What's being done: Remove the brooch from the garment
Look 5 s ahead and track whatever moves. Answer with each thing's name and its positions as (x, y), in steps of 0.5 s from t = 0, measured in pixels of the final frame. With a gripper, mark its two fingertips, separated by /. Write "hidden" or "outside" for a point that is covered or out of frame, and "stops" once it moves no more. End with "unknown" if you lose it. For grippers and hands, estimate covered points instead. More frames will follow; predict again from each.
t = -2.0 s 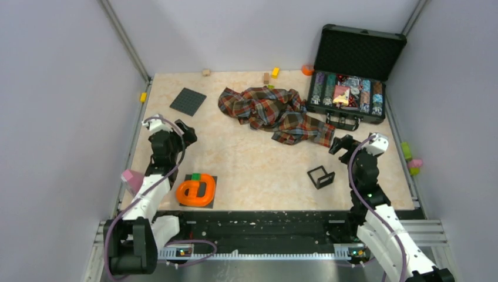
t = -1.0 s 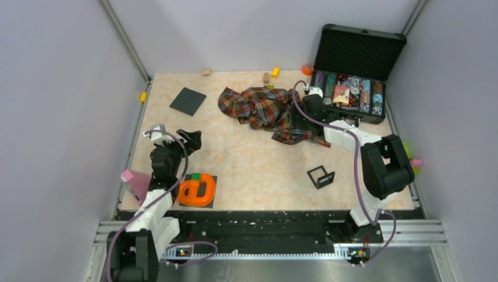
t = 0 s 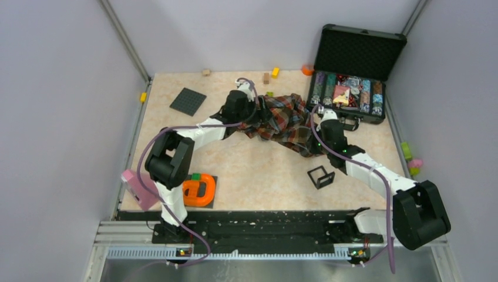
plaid shirt: (280, 122) (274, 121) (245, 120) (245, 144) (245, 146) (243, 146) (245, 149) (249, 152) (254, 145) (265, 95) (246, 102)
round brooch: hidden (282, 115) (251, 112) (247, 130) (246, 129) (248, 129) (253, 133) (259, 138) (261, 109) (250, 47) (234, 37)
long lime green brick: (268, 97) hidden hidden (249, 115) (249, 115) hidden (251, 115) (256, 118) hidden hidden hidden
robot's left gripper: (259, 116)/(273, 115) (252, 112)/(252, 112) (213, 97)/(213, 97) (188, 149)/(203, 142) (209, 127)/(227, 125) (228, 116)/(244, 116) (238, 131)/(248, 130) (251, 139)/(251, 139) (252, 111)/(252, 111) (239, 48)/(239, 48) (214, 27)/(214, 27)
robot's right gripper: (306, 143)/(307, 143) (312, 141)/(312, 141) (284, 125)/(284, 125) (272, 176)/(285, 171) (268, 143)/(284, 140) (276, 136)/(285, 136) (284, 139)/(284, 139) (288, 138)/(288, 138) (294, 120)/(294, 120) (304, 35)/(304, 35) (300, 21)/(300, 21)

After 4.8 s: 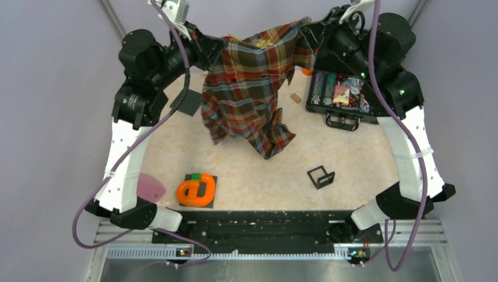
plaid shirt: (251, 84) (235, 138) (235, 163) (236, 167) (236, 165) (236, 163) (229, 134) (245, 126) (245, 136) (241, 144) (240, 146)
round brooch: (234, 37) hidden hidden hidden hidden hidden (269, 93) hidden (266, 101) (268, 117) (269, 123)
robot's left gripper: (225, 40)/(225, 40) (233, 53)/(233, 53) (256, 148)/(260, 148) (205, 123)/(219, 120) (214, 146)/(227, 142) (219, 141)/(219, 141) (196, 106)/(196, 106) (216, 109)/(216, 109) (202, 93)/(202, 93) (204, 116)/(218, 114) (238, 110)/(251, 115)
robot's right gripper: (301, 26)/(301, 25) (300, 52)/(301, 51) (310, 140)/(310, 140) (297, 119)/(314, 119) (264, 127)/(278, 124) (263, 123)/(264, 123) (266, 74)/(266, 74) (282, 76)/(282, 75) (275, 66)/(275, 66) (271, 115)/(284, 115) (274, 114)/(284, 113)

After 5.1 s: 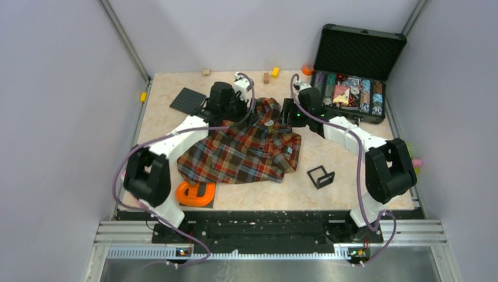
plaid shirt: (240, 146) (240, 146) (240, 146) (240, 146) (240, 146) (245, 153) (247, 156) (248, 160) stops
round brooch: (269, 123) (269, 123) (269, 123) (268, 123) (269, 130) (281, 128) (280, 129) (274, 134) (269, 136) stops
robot's left gripper: (246, 112)/(258, 118) (256, 123)/(263, 126) (260, 123)/(260, 123) (260, 125)/(260, 125) (259, 129)/(259, 129) (257, 132)/(264, 136) (258, 118)/(269, 129) (260, 121)/(266, 133) (266, 130)/(269, 138) stops
robot's right gripper: (278, 120)/(288, 121) (278, 118)/(284, 121) (272, 122)/(277, 126) (270, 124)/(271, 124) (272, 128)/(272, 128) (284, 127)/(285, 127) (282, 129)/(282, 129) (277, 134)/(277, 134) (272, 136)/(272, 135) stops

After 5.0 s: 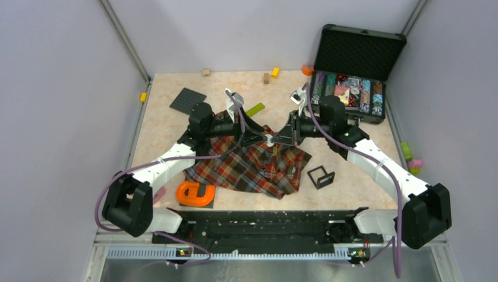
round brooch: (269, 140) (266, 139) (265, 138) (264, 137) (264, 138) (265, 139) (264, 138) (264, 137) stops
robot's right gripper: (271, 139)/(271, 139) (269, 138)/(269, 138) (268, 137)/(268, 137) (267, 136)/(267, 136) (267, 137)/(267, 137) (267, 138)/(267, 137) (266, 137)/(267, 137) (265, 136)/(265, 136) (264, 132)/(264, 132) stops

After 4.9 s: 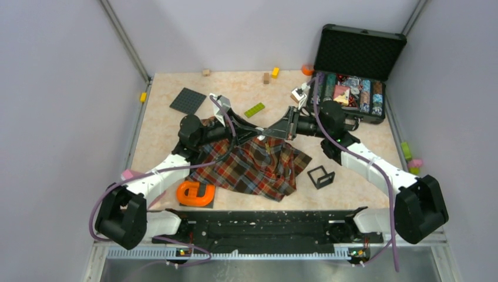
plaid shirt: (247, 161) (247, 160) (246, 159) (246, 159) (246, 159) (246, 159) (246, 159) (246, 159) (246, 159) (245, 159) (240, 151)
round brooch: (261, 134) (259, 139) (258, 140) (259, 136) (262, 139) (267, 148) (268, 143) (272, 129) (282, 114) (304, 107) (316, 109)
robot's left gripper: (261, 128)/(262, 131) (256, 125)/(259, 133) (250, 129)/(254, 139) (256, 143)/(259, 151) (258, 145)/(258, 145) (256, 145)/(258, 148) (256, 140)/(262, 149) (264, 149)/(264, 149) (263, 146)/(263, 146) (252, 137)/(252, 137) (238, 118)/(238, 118)
robot's right gripper: (262, 133)/(262, 133) (260, 137)/(261, 137) (262, 138)/(262, 138) (263, 134)/(263, 134) (264, 141)/(264, 140) (269, 147)/(269, 147) (270, 140)/(270, 140) (273, 130)/(273, 130) (286, 113)/(286, 113) (308, 105)/(309, 105) (317, 109)/(317, 109)

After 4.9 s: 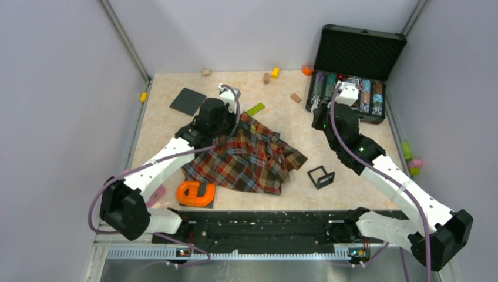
plaid shirt: (243, 156) (218, 119) (226, 136) (227, 143) stops
round brooch: (315, 109) (320, 109) (316, 109) (306, 117) (296, 131) (272, 135) (262, 137) (258, 141) (258, 143) stops
long lime green brick: (254, 110) (252, 108) (241, 101) stops
robot's left gripper: (240, 124)/(240, 124) (222, 66)/(222, 66) (231, 94)/(231, 94) (230, 118)/(230, 118) (220, 121)/(237, 120) (238, 127)/(246, 131) (251, 135)/(252, 141) (252, 138)/(253, 142) (255, 142)/(255, 142) stops
robot's right gripper: (316, 109)/(317, 109) (323, 110)/(323, 110) (318, 110)/(319, 110) (309, 117)/(310, 117) (299, 130)/(300, 130) (275, 134)/(275, 134) (266, 135)/(266, 135) (262, 139)/(262, 139) (260, 141)/(260, 141) (259, 146)/(261, 141) (258, 146)/(260, 143)

